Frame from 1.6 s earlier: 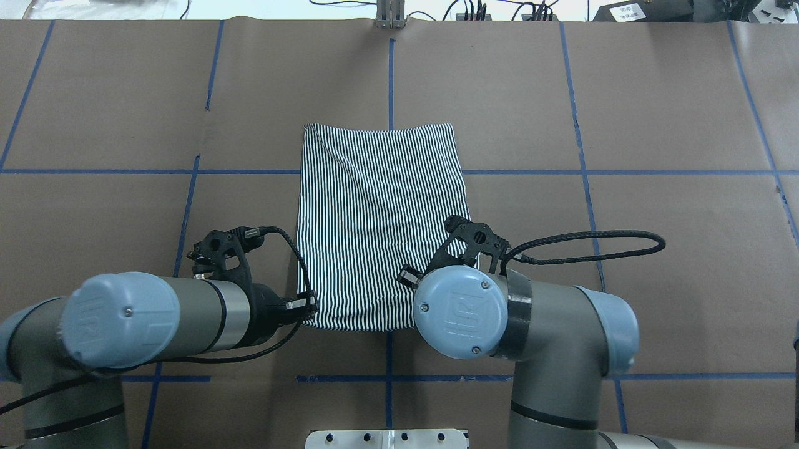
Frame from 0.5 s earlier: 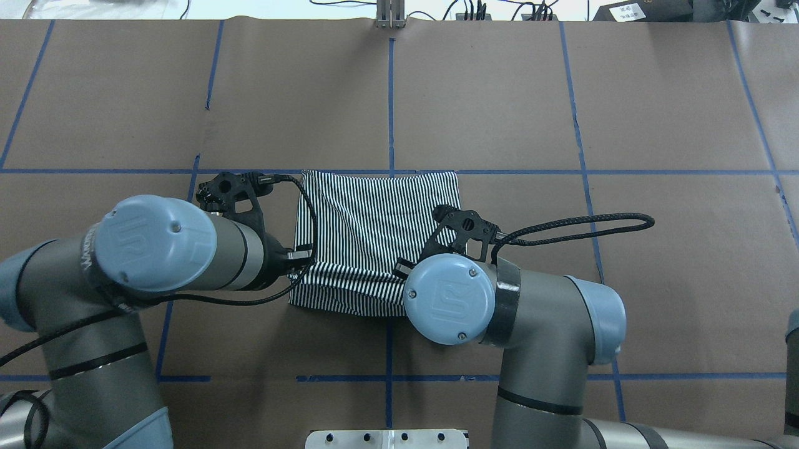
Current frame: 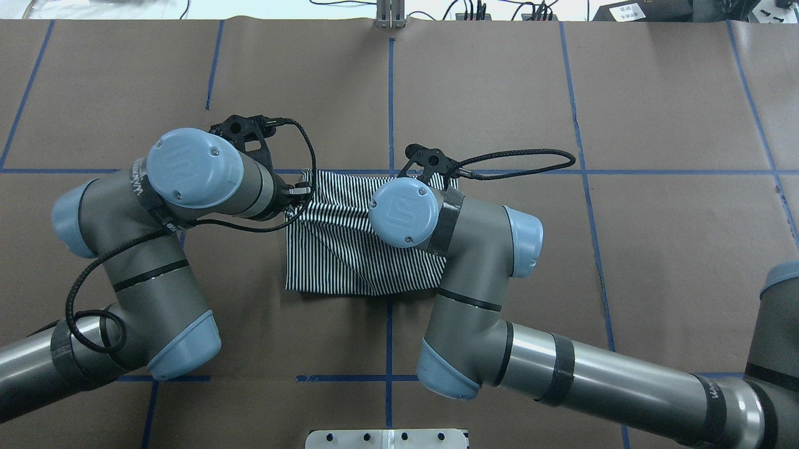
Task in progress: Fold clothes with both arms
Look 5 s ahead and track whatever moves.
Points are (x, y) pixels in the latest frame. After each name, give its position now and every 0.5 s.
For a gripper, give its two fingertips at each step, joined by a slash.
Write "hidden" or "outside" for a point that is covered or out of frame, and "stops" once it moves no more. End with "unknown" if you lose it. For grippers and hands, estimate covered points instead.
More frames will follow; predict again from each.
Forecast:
robot's left gripper: (289, 213)/(290, 213) (289, 192)/(290, 192) (291, 190)/(292, 190) (264, 170)/(289, 169) (229, 155)/(276, 156) stops
robot's right gripper: (412, 215)/(415, 217) (420, 190)/(423, 191) (420, 187)/(428, 190) (385, 179)/(423, 187) (375, 211)/(420, 206) (378, 222)/(422, 214) (377, 228)/(420, 219) (378, 223)/(421, 214) (387, 195)/(429, 187) (411, 142)/(453, 134) (419, 119)/(461, 110)

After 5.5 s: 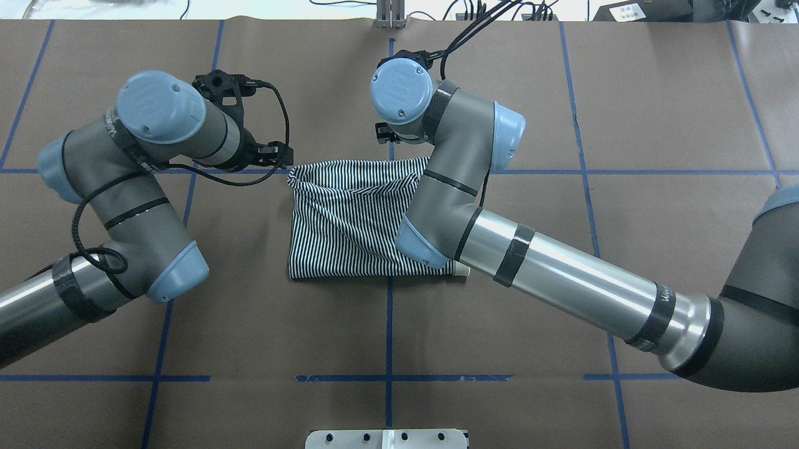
robot's left gripper: (232, 159)/(279, 159) (268, 192)/(314, 190) (281, 199)/(325, 196) (271, 190)/(314, 187) (246, 151)/(288, 152) (243, 132)/(286, 134) (245, 128)/(288, 129) (245, 127)/(288, 129) (245, 128)/(288, 129) (245, 129)/(289, 130) (228, 124)/(273, 128)
robot's right gripper: (400, 138)/(443, 130) (404, 142)/(448, 134) (406, 143)/(450, 134) (409, 145)/(453, 137) (410, 147)/(454, 139) (404, 159)/(447, 154) (390, 184)/(429, 183) (410, 179)/(413, 179) (428, 157)/(430, 157) (419, 147)/(445, 146) (460, 117)/(506, 110)

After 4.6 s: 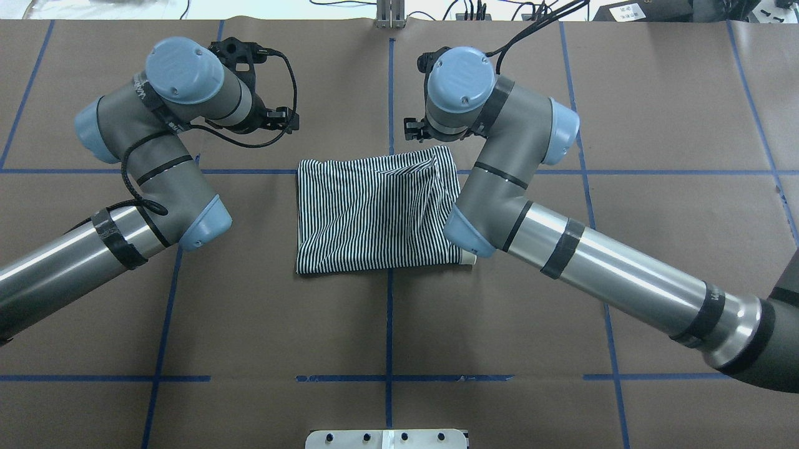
robot's left gripper: (245, 129)/(289, 130) (204, 118)/(250, 124) (61, 85)/(111, 105) outside outside outside outside outside outside outside outside
robot's right gripper: (422, 139)/(456, 137) (499, 110)/(546, 101) (699, 105)/(746, 86) outside outside outside outside outside outside outside outside

